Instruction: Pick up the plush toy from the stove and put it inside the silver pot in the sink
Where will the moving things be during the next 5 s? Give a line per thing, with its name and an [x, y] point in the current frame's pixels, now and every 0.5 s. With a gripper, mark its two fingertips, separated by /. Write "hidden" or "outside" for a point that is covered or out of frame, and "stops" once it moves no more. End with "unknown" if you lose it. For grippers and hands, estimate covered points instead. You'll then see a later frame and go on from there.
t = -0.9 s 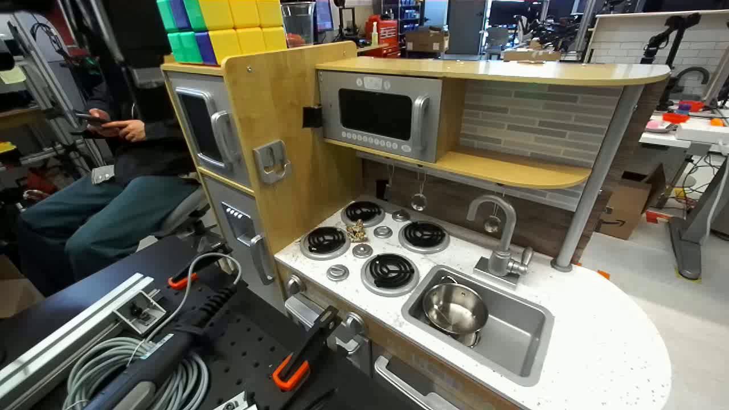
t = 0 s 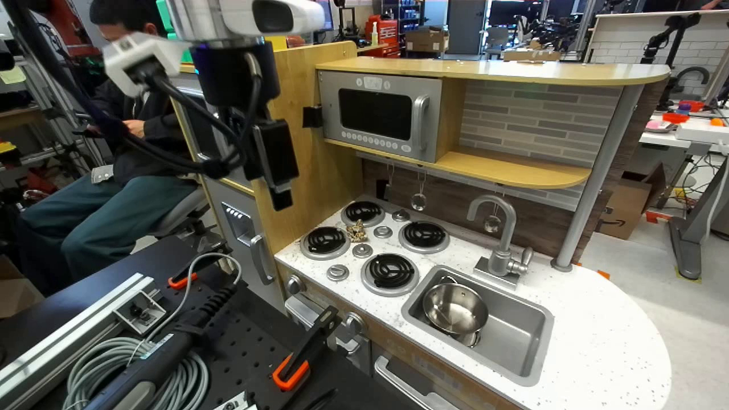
gripper: [283, 206]/[256, 180] [314, 232]/[291, 206] [335, 216]/[314, 188] [355, 216]/[336, 190] [361, 248]/[352, 220] [364, 249]/[352, 222] [347, 228]/[330, 207] [358, 225]/[338, 208] [367, 231]/[347, 214] [373, 243]/[355, 225] [377, 238]/[370, 229]

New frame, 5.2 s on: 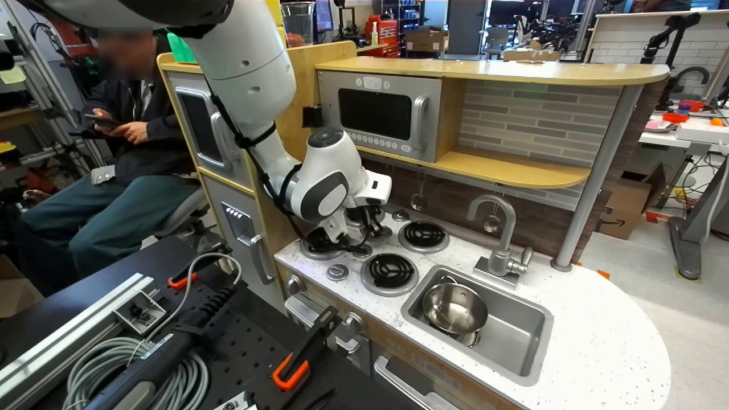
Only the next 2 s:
small tan spotted plush toy: [366, 230] [396, 242] [427, 254] [435, 280] [443, 306]
gripper: [376, 234]/[373, 230] [385, 233]/[383, 230] [435, 256]/[434, 253] [477, 283]/[477, 280] [470, 297]/[469, 282]

